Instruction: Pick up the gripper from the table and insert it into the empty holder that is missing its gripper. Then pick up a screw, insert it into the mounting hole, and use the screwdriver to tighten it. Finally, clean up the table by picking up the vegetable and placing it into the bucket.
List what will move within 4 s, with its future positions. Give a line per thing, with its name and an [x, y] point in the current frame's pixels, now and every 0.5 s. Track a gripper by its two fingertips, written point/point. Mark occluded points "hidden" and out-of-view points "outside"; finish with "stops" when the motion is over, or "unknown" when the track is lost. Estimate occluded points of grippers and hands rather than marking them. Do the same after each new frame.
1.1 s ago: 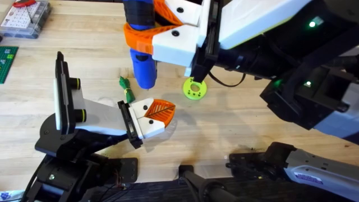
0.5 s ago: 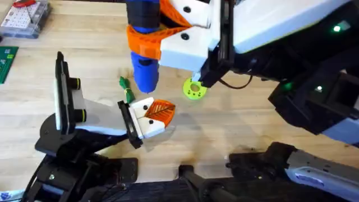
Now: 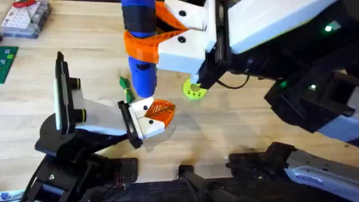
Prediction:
blue electric screwdriver: [141, 38] [134, 46] [135, 47] [135, 47] stops
right gripper: [125, 33]/[136, 10] [118, 43]/[128, 22] [119, 45]/[128, 25] [120, 41]/[130, 24] [121, 41]/[131, 25] stops

